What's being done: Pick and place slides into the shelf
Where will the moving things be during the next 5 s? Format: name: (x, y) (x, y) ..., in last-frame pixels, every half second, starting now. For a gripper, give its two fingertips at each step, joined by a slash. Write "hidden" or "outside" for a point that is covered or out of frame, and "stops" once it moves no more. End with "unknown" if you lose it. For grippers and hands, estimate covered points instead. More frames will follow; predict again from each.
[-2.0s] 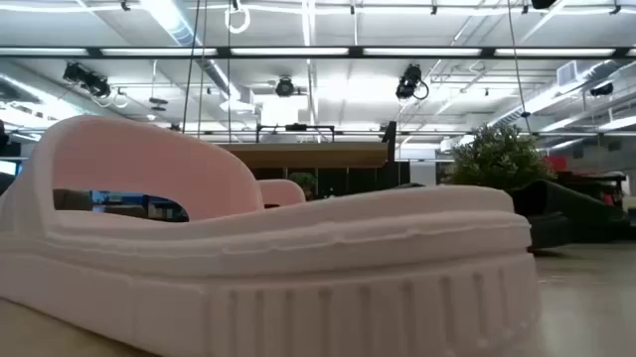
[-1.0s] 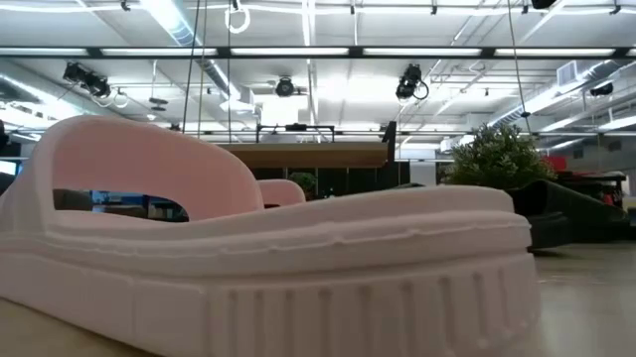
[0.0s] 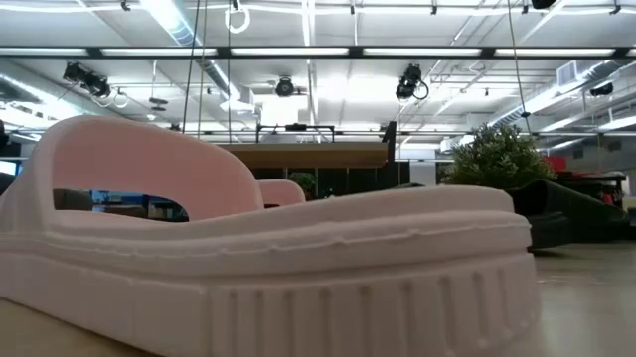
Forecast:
robot's right gripper: outside outside outside outside outside outside outside outside (410, 37)/(407, 41) (320, 104)/(316, 110) (257, 189)/(252, 178)

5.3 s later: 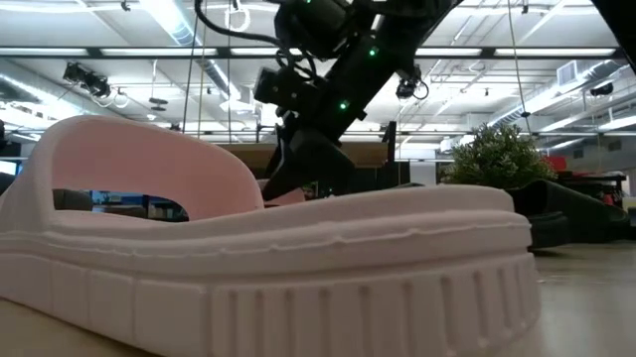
pink slide sandal: (266, 211) (267, 186) (272, 84) (285, 33) (295, 71) (271, 74) (234, 96) (229, 119) (237, 129) stops
robot's left gripper: outside outside outside outside outside outside outside outside outside outside (224, 45)/(226, 48)
robot's right gripper: (264, 196)/(263, 183) (266, 206)/(266, 205) (256, 51)/(256, 51) (279, 35)/(280, 35) (305, 74)/(306, 74) (279, 71)/(280, 72) (239, 92)/(241, 92) (244, 126)/(246, 126) (240, 121)/(247, 120) (225, 115)/(234, 115) (320, 62)/(322, 70)

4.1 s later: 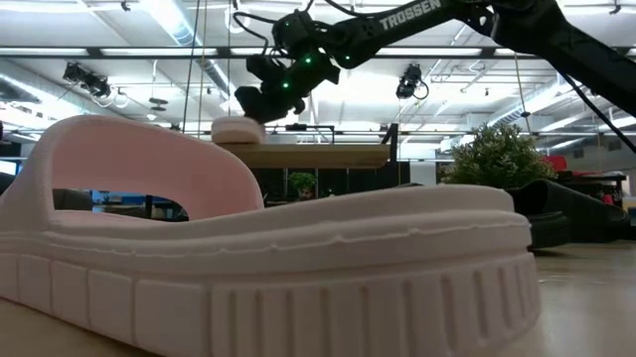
pink slide sandal: (238, 131) (238, 131) (238, 131) (235, 130) (225, 129) (215, 127) (201, 129) (192, 130) stops
wooden shelf with black frame: (277, 166) (277, 166) (277, 166) (277, 166) (277, 166) (277, 166) (268, 166) stops
robot's left gripper: outside outside (230, 59)/(233, 65) (230, 116)/(234, 125) (236, 133)/(240, 139) (218, 130)/(218, 131) (203, 128)/(203, 129) (197, 125)/(196, 132) (207, 107)/(203, 121) (188, 84)/(190, 87) (152, 113)/(152, 113)
robot's right gripper: (240, 123)/(248, 121) (223, 115)/(232, 115) (339, 29)/(339, 40) outside outside outside stops

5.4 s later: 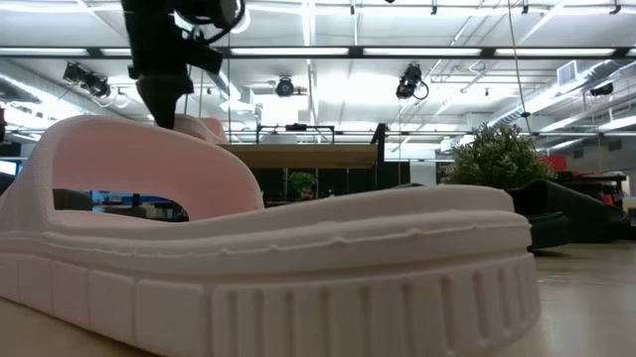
pink slide sandal: (248, 252) (248, 252) (248, 252) (248, 252) (248, 252) (244, 250) (218, 238) (205, 184) (241, 85) (268, 37) (282, 68)
robot's left gripper: (168, 134)/(168, 134) (163, 140)/(163, 140) (166, 109)/(166, 108) outside outside outside outside outside outside outside outside
robot's right gripper: outside/(389, 2) outside/(389, 2) outside/(389, 2) outside (379, 36)/(358, 39) (241, 129)/(216, 109) (199, 162)/(182, 141) (173, 167)/(172, 164) (207, 43)/(208, 43) (289, 31)/(289, 30) (318, 82)/(319, 82)

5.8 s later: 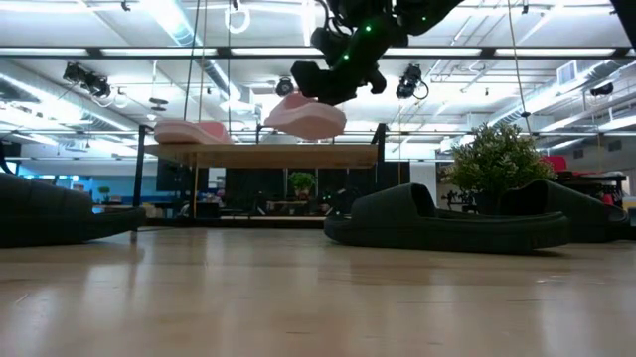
pink slide sandal: (305, 117) (313, 127) (312, 128) (313, 128) (313, 128) (313, 128) (310, 128) (301, 125) (283, 119) (265, 113) (230, 65)
robot's left gripper: outside outside outside (260, 9)/(262, 11) (306, 103)/(308, 112) (302, 125)/(306, 132) (296, 132)/(299, 138) (290, 134)/(291, 135) (257, 111)/(257, 112) (251, 112)/(251, 113) (227, 76)/(227, 76)
robot's right gripper: (317, 107)/(318, 107) (318, 120)/(324, 120) (308, 103)/(315, 104) (331, 63)/(336, 66) (387, 20)/(390, 27) (390, 26)/(393, 32) (444, 59)/(445, 62) (492, 107)/(492, 107) (506, 102)/(508, 103) (505, 98)/(509, 99) (507, 94)/(509, 95)

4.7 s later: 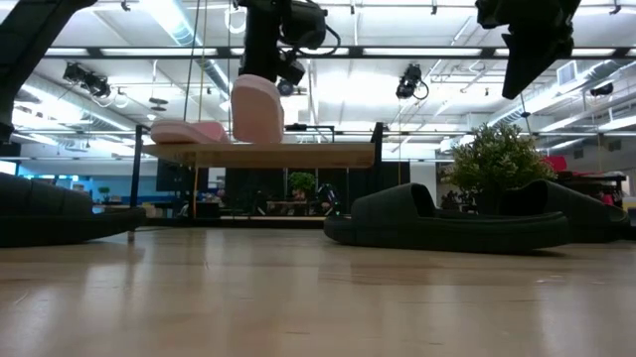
pink slide sandal: (257, 111) (212, 22) (219, 66) (236, 104) (241, 125) (238, 130) (237, 131) (239, 130) (243, 132) stops
robot's left gripper: (252, 114)/(252, 115) (213, 42)/(213, 42) (216, 77)/(217, 77) (245, 104)/(246, 105) (247, 128)/(248, 129) (241, 127)/(242, 127) (240, 124)/(243, 130) (247, 115)/(252, 125) (246, 101)/(251, 111) (233, 110)/(237, 120) (250, 87)/(253, 95)
robot's right gripper: (506, 97)/(509, 99) (496, 90)/(499, 92) (482, 84)/(486, 87) (474, 80)/(477, 83) (474, 80)/(477, 83) (474, 80)/(477, 83) (470, 77)/(473, 81) (467, 76)/(471, 79) (468, 76)/(471, 80) (469, 76)/(473, 80) (434, 60)/(437, 65)

